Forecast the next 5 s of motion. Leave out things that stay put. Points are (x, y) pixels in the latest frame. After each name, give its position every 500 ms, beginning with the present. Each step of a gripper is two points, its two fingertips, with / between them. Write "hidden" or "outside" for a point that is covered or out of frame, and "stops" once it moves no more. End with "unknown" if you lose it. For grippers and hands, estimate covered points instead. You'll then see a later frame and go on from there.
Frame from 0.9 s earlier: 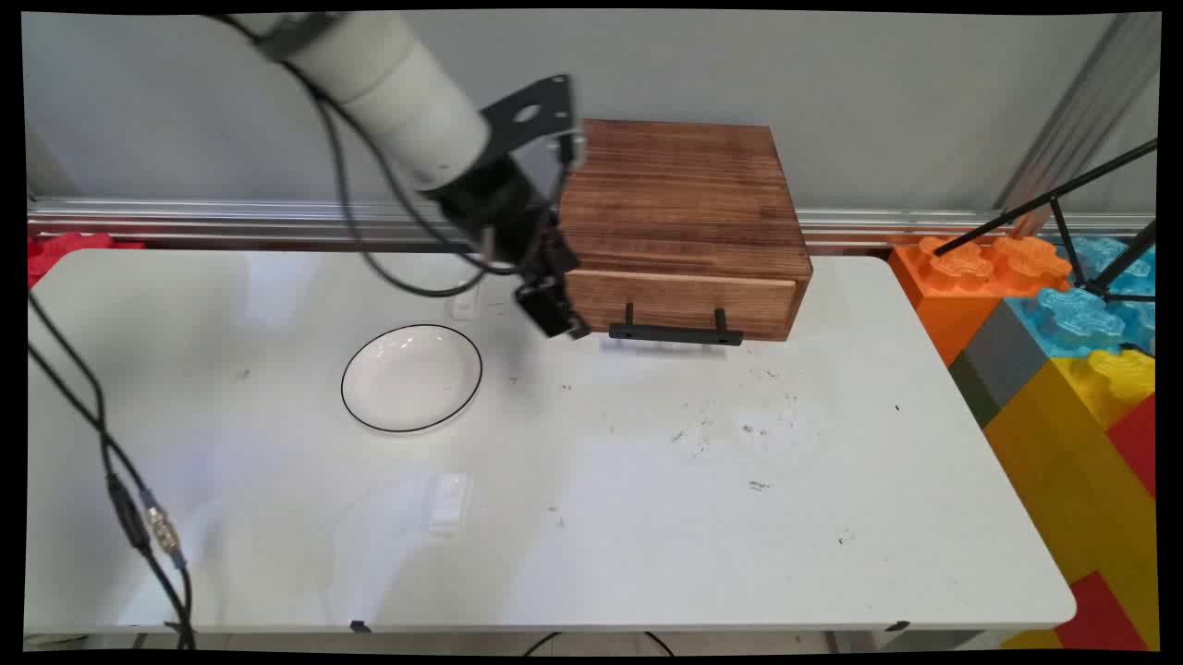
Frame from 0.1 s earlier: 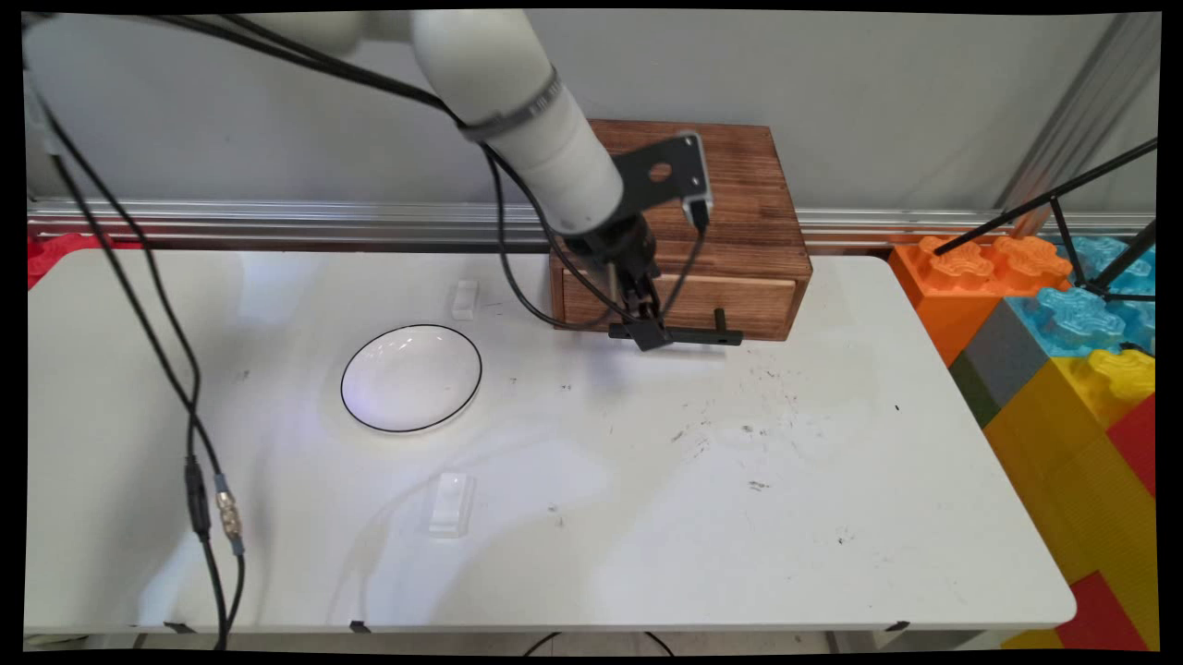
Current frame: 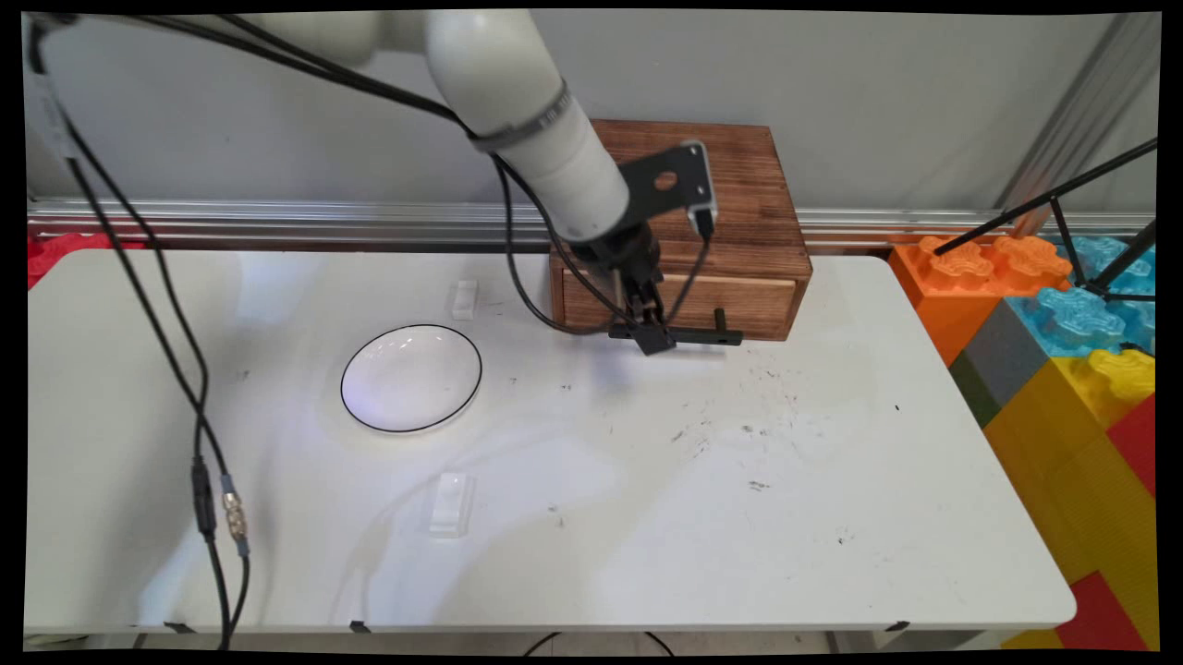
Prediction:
wooden drawer with black handle: (677, 249) (677, 249) (677, 249) (677, 250) (677, 257) (677, 279) (678, 307) (680, 327) (681, 345) (684, 368) (686, 386)
metal knife: hidden hidden hidden hidden hidden hidden (675, 281) (675, 296) (675, 311) (679, 332) (680, 347)
white cutlery rest: hidden hidden hidden hidden hidden (695, 270) (698, 292) (699, 311) (699, 328) (701, 349) (702, 366)
robot gripper: (665, 349)/(656, 283) (679, 369)/(670, 306) (684, 382)/(677, 321) (678, 392)/(673, 329) (677, 405)/(671, 340) (678, 441)/(673, 371) (685, 482)/(678, 405) (687, 515)/(680, 433) (684, 543)/(678, 459) (676, 582)/(672, 492) (675, 613)/(671, 521)

